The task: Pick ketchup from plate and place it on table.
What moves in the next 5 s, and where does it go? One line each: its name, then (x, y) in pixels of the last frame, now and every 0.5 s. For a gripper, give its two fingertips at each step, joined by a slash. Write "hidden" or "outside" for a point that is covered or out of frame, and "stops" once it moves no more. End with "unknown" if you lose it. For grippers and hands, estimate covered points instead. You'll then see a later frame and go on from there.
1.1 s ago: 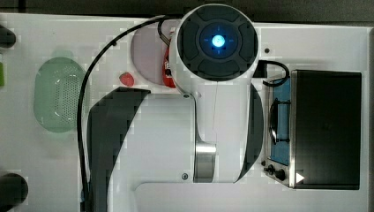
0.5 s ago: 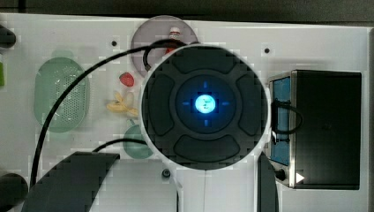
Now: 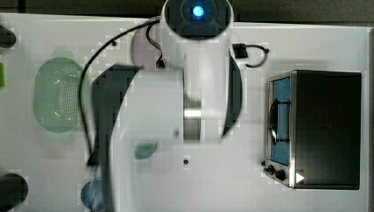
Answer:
red ketchup bottle: hidden hidden hidden hidden hidden (176, 57) (192, 73) (208, 89) (219, 106) (209, 115) (202, 119)
robot gripper: (177, 49)/(209, 50) (169, 53)/(196, 50) (162, 56)/(185, 49) (163, 56)/(183, 53) (163, 57)/(180, 56) (167, 60)/(182, 62) (183, 73)/(199, 79) (200, 86)/(216, 96) (212, 100)/(228, 112) (201, 110)/(216, 120) (194, 113)/(212, 124)

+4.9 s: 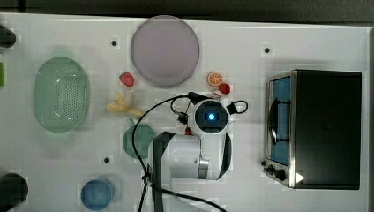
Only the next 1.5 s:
robot gripper: (196, 113)/(210, 122) (191, 109)/(216, 121) (187, 99)/(219, 104) (185, 93)/(221, 95)

